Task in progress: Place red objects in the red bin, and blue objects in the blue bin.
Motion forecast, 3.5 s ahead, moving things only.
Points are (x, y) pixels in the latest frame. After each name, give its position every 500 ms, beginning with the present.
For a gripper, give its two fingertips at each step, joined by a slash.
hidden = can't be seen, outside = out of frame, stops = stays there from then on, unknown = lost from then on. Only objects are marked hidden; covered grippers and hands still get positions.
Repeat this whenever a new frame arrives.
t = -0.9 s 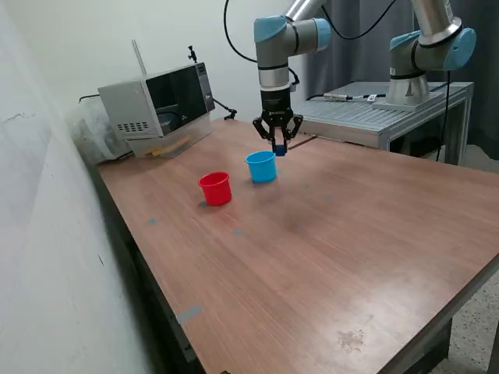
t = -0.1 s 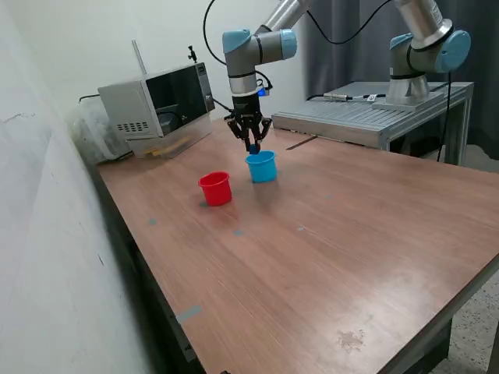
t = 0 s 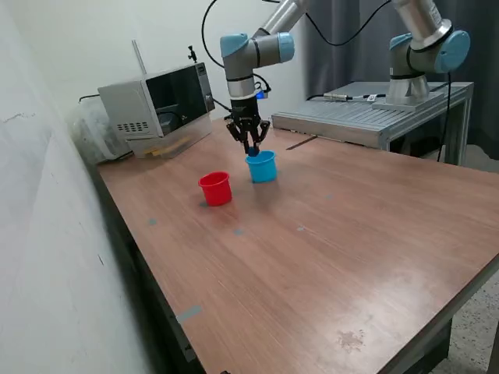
gripper: (253, 153)/(253, 153) (252, 155)/(252, 155) (253, 153)/(253, 153) (256, 149)/(256, 149) (261, 149)/(261, 149) (247, 142)/(273, 143) (268, 87)/(295, 86) (320, 18)/(351, 17)

